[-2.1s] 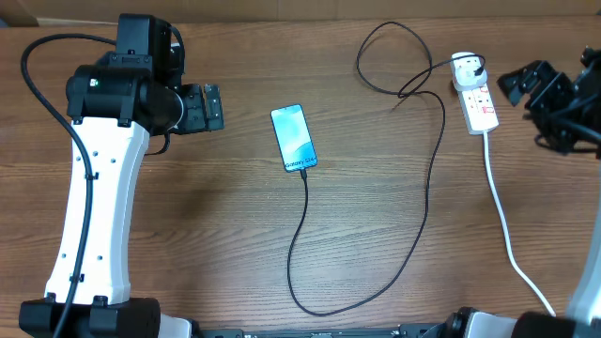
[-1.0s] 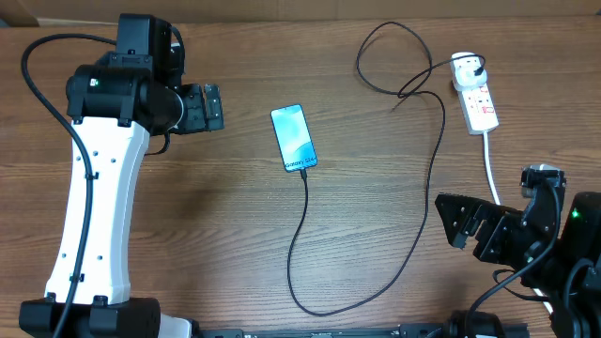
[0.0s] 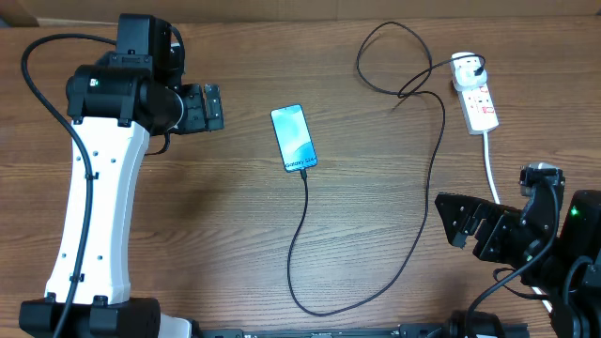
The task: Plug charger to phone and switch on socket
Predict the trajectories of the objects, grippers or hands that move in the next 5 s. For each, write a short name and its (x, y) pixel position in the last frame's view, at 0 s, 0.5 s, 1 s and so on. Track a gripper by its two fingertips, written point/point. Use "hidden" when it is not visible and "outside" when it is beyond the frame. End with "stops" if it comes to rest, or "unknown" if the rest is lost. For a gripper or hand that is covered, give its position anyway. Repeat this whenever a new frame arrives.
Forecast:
robot's right gripper: (441, 201)/(488, 209) (436, 197)/(486, 193) (416, 210)/(463, 196) (409, 217)/(456, 198) (408, 211)/(455, 190) (407, 199)/(455, 178) (406, 198)/(453, 180) (404, 202)/(451, 185) (412, 197)/(460, 185) stops

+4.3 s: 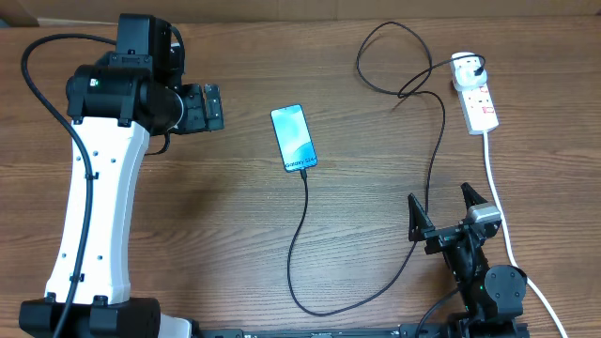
robot's left gripper: (164, 124)/(217, 115) (164, 124)/(217, 115) (164, 124)/(217, 115) (164, 124)/(217, 115) (164, 124)/(217, 115) (164, 124)/(217, 115) (164, 124)/(217, 115) (164, 124)/(217, 115) (164, 124)/(217, 115) (165, 131)/(218, 122) (154, 173)/(205, 161)

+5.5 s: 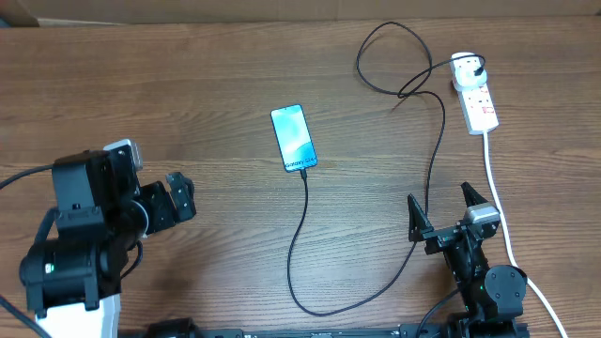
robot's left gripper: (137, 205)/(189, 187) (157, 194)/(208, 191) (167, 188)/(217, 192) (175, 207)/(223, 213) (176, 208)/(225, 217) (166, 205)/(220, 215) (159, 206)/(214, 213) (152, 197)/(206, 201) (138, 195)/(193, 192) (140, 188)/(194, 186) (140, 186)/(195, 185)

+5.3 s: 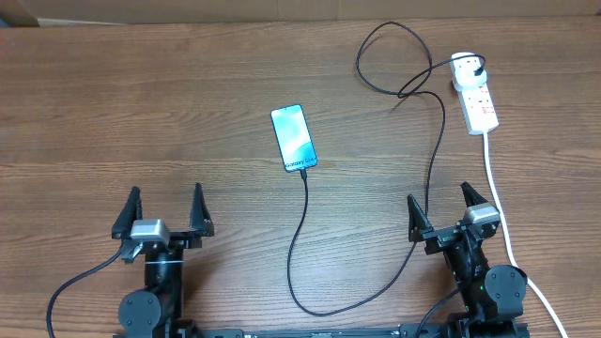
robot's left gripper: (140, 188)/(195, 186) (147, 197)/(199, 193) (150, 201)/(201, 197) (150, 201)/(201, 197) (150, 200)/(202, 197) (150, 200)/(202, 197) (150, 200)/(202, 197) (150, 200)/(202, 197) (148, 201)/(200, 197) stops

